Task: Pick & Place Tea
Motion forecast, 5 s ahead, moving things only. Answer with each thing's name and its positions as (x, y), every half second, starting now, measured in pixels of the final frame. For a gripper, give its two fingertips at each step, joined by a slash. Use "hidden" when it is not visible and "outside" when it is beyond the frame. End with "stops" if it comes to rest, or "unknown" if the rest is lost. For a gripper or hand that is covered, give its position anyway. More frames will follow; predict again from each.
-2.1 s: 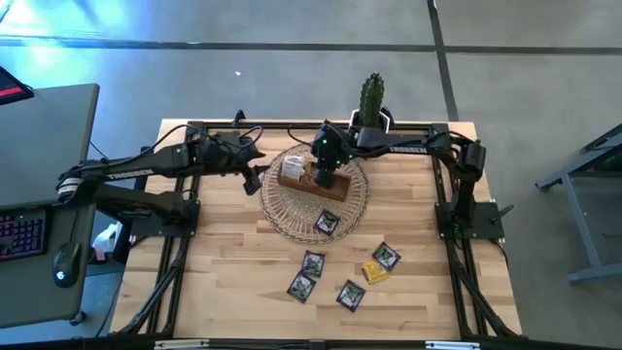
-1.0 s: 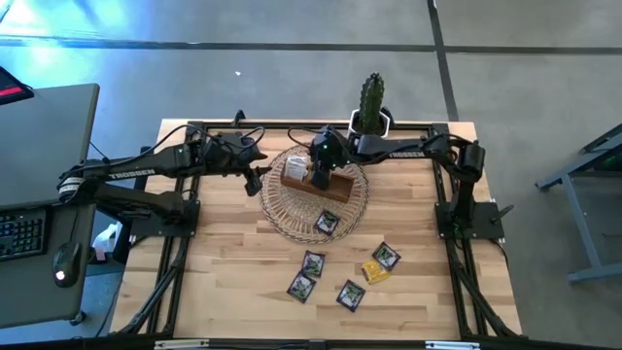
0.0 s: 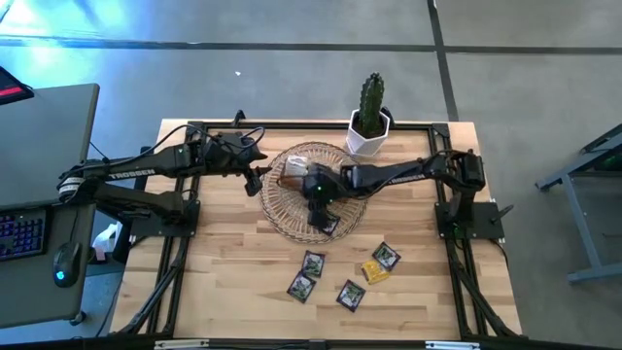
robot's left gripper: (268, 157)/(272, 167) (268, 157)/(272, 167) (268, 157)/(272, 167) (268, 157)/(272, 167) (268, 157)/(272, 167) (268, 157)/(272, 167) (268, 157)/(272, 167) (268, 157)/(272, 167) (271, 153)/(276, 163) (274, 160)/(277, 171) (279, 181)/(280, 192)
robot's right gripper: (304, 205)/(305, 197) (331, 231)/(332, 224) (340, 248)/(341, 240) (339, 247)/(341, 239) (338, 248)/(340, 239) (336, 246)/(338, 238) (336, 246)/(338, 238) (344, 261)/(345, 253) (376, 272)/(376, 264) (377, 278)/(377, 269) (343, 273)/(341, 265)

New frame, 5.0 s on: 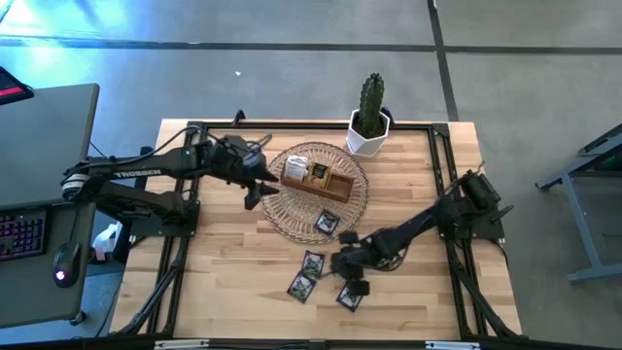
yellow tea packet: hidden hidden (331, 258) (330, 258) (329, 259) (328, 259) (328, 258) (328, 257) (328, 256) (328, 254) (320, 222)
robot's left gripper: (279, 181)/(280, 192) (297, 228)/(293, 241) (319, 242)/(316, 254) (328, 252)/(324, 264) (322, 252)/(318, 263) (323, 251)/(318, 262) (322, 255)/(316, 265) (324, 251)/(319, 261) (328, 250)/(324, 260) (327, 250)/(327, 251) (319, 225)/(319, 226)
robot's right gripper: (343, 273)/(341, 265) (340, 269)/(339, 260) (350, 259)/(349, 251) (349, 260)/(348, 252) (348, 260)/(348, 252) (346, 261)/(345, 253) (345, 259)/(345, 251) (344, 259)/(344, 251) (341, 261)/(340, 253) (342, 258)/(341, 250) (357, 247)/(358, 237)

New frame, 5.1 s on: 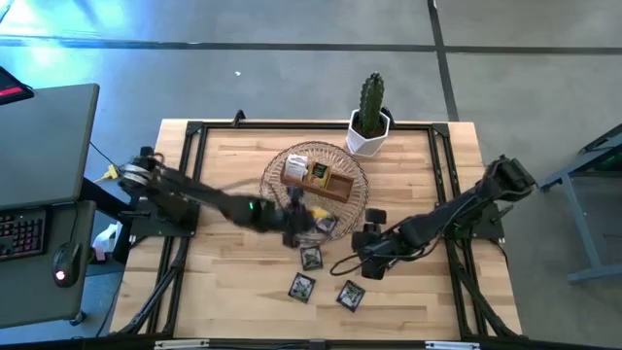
yellow tea packet: (318, 214) (322, 178) (321, 178) stops
robot's left gripper: (314, 211)/(314, 212) (313, 184)/(313, 184) (309, 177)/(309, 177) (309, 176)/(309, 177) (310, 173)/(309, 179) (314, 167)/(314, 174) (295, 179)/(294, 188) (263, 191)/(264, 199) (299, 223)/(300, 231) (313, 225)/(314, 232) (321, 222)/(322, 229)
robot's right gripper: (357, 247)/(358, 237) (354, 248)/(355, 237) (354, 248)/(355, 237) (354, 246)/(355, 236) (353, 245)/(354, 235) (352, 246)/(353, 236) (333, 240)/(335, 230) (325, 224)/(328, 216) (339, 219)/(344, 211) (337, 222)/(341, 214) (337, 223)/(341, 216)

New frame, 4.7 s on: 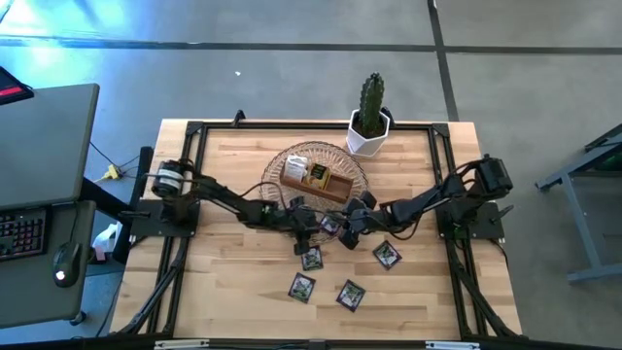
dark tea packet: (329, 224) (330, 225) (332, 225) (338, 208) (342, 195) (341, 192) stops
robot's left gripper: (318, 224)/(319, 231) (320, 222)/(321, 229) (320, 222)/(321, 229) (320, 220)/(321, 227) (319, 221)/(320, 228) (319, 221)/(320, 228) (323, 227)/(324, 234) (313, 243)/(313, 246) (283, 233)/(283, 234) (300, 235)/(300, 235) (300, 245)/(300, 245)
robot's right gripper: (338, 223)/(342, 216) (336, 224)/(340, 217) (339, 222)/(340, 222) (337, 219)/(337, 219) (337, 183)/(337, 183) (344, 180)/(344, 180) (339, 185)/(341, 179) (332, 231)/(333, 222) (318, 271)/(316, 262) (324, 272)/(321, 262) (322, 267)/(318, 256)

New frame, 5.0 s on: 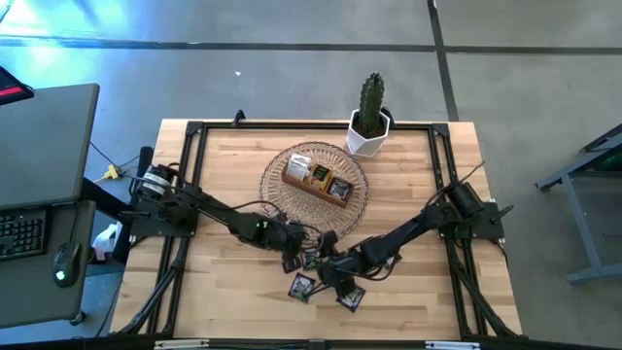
dark tea packet: (311, 258) (310, 256) (310, 256) (314, 265) (323, 288) (311, 285) (307, 283) (306, 284) (310, 280) (316, 274) (318, 272)
robot's left gripper: (300, 245)/(300, 245) (301, 247)/(301, 247) (301, 250)/(301, 250) (300, 252)/(300, 252) (305, 254)/(305, 256) (319, 266)/(314, 275) (312, 272)/(307, 280) (310, 274)/(309, 276) (308, 273)/(308, 273) (312, 267)/(312, 267) (313, 266)/(313, 266)
robot's right gripper: (322, 267)/(318, 256) (319, 258)/(315, 248) (318, 255)/(316, 249) (321, 256)/(321, 256) (329, 282)/(329, 282) (321, 279)/(321, 279) (314, 276)/(314, 276) (314, 276)/(313, 276) (315, 273)/(312, 272) (331, 250)/(330, 247) (343, 262)/(345, 256)

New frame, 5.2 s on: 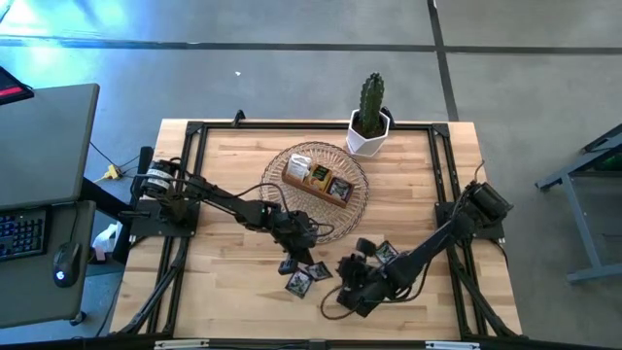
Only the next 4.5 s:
dark tea packet: (319, 271) (313, 272) (318, 279) (318, 279) (318, 278) (319, 275) (318, 272) (322, 265) (330, 261) hidden
robot's left gripper: (313, 266)/(313, 266) (313, 266)/(313, 266) (313, 266)/(313, 266) (309, 277)/(309, 277) (318, 268)/(317, 272) (314, 267)/(313, 275) (312, 272)/(312, 277) (315, 266)/(315, 267) (327, 263)/(327, 264) (323, 264)/(323, 264)
robot's right gripper: (337, 268)/(339, 262) (326, 265)/(328, 260) (320, 270)/(322, 265) (325, 283)/(325, 279) (328, 290)/(328, 289) (332, 277)/(332, 277) (331, 273)/(331, 273) (327, 273)/(327, 268) (338, 267)/(340, 258) (337, 263)/(339, 254)

